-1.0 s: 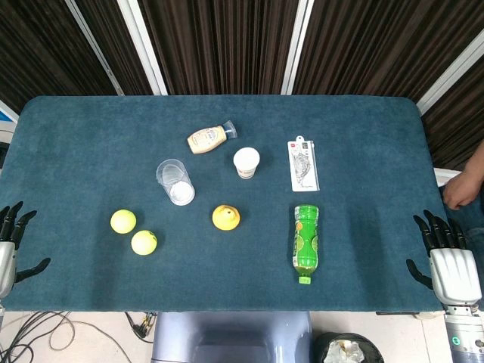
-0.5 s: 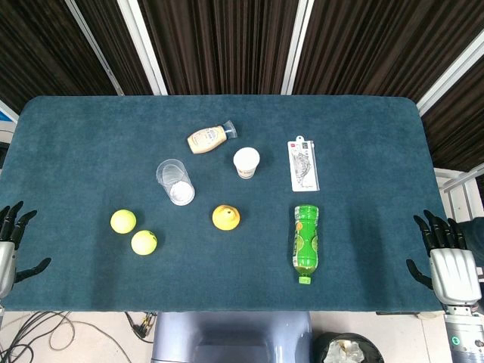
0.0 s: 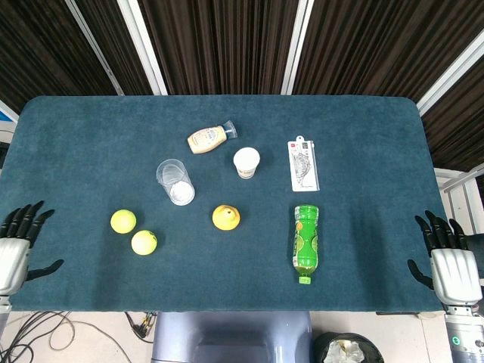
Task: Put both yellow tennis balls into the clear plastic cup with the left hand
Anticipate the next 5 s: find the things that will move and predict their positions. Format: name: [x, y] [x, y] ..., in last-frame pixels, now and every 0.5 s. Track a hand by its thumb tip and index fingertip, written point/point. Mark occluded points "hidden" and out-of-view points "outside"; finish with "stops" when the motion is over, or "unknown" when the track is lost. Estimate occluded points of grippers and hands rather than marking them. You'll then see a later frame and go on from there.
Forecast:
yellow tennis ball: [123, 222] [123, 222] [123, 222] [124, 222] [125, 223] [119, 207] [138, 172] [164, 163] [175, 173] [179, 187] [179, 191]
left robot hand: [63, 261]/[54, 211] [102, 242]/[115, 195] [113, 243]/[131, 200] [122, 241]/[140, 205] [130, 238]/[143, 212] [127, 218]/[135, 199] [147, 184]/[154, 162] [173, 176]/[181, 153] [180, 182]/[190, 154] [173, 187]/[187, 152] [169, 185]/[184, 147]

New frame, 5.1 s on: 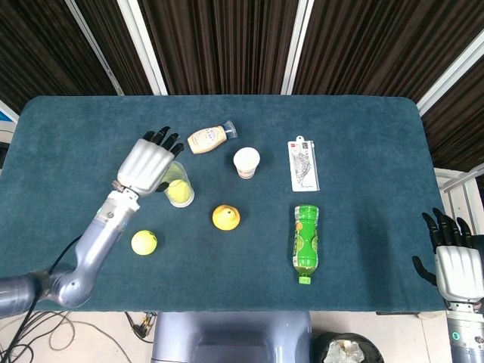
yellow tennis ball: [144, 243] [144, 243] [144, 243] [144, 243] [142, 241] [147, 216] [157, 177] [171, 163] [167, 169] [172, 179] [173, 181]
left robot hand: [168, 185]/[183, 146] [130, 235]/[147, 198] [116, 260]/[136, 225] [138, 262]/[158, 228] [142, 256]/[159, 230] [150, 230]/[162, 205] [162, 193]/[170, 164] [176, 178]/[183, 150] [172, 185]/[180, 154] [170, 184]/[181, 145] [120, 210]/[132, 165]

